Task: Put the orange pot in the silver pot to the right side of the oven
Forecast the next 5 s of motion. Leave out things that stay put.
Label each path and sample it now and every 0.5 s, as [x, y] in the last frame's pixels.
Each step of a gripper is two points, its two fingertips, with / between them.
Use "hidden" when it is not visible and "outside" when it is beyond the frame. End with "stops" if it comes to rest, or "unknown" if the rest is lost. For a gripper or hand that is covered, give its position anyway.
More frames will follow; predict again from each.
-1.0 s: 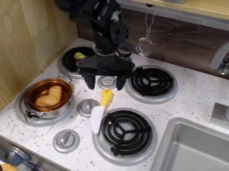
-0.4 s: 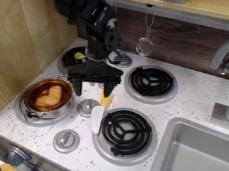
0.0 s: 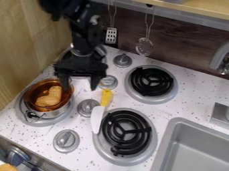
orange transparent pot: [49, 95] [49, 95] [49, 95] [49, 96] [47, 95] [45, 91] [49, 85] [54, 80] [70, 83] [101, 111] [121, 128]
toy chicken wing: [50, 97] [50, 97] [50, 97] [50, 98] [48, 97] [46, 90] [51, 84] [57, 79] [71, 84] [102, 110] [120, 128]
black robot gripper: [65, 89]/[93, 90] [61, 91]/[87, 91] [57, 93]/[83, 91] [59, 96]/[80, 95] [63, 96]/[74, 96] [62, 89]/[73, 89] [67, 84]/[78, 85] [74, 79]/[86, 80] [90, 86]/[101, 87] [121, 108]/[131, 109] [140, 124]/[148, 125]

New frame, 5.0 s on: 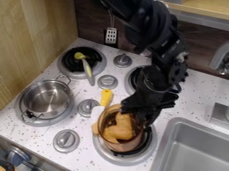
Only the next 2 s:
orange transparent pot: [121, 128] [125, 129] [126, 128] [127, 126] [127, 125]
toy chicken wing: [120, 128] [124, 128] [125, 127] stops
black robot gripper: [140, 124]/[148, 125] [145, 125]/[153, 124] [140, 113]/[153, 111] [133, 98]/[152, 94] [129, 89]/[151, 84]

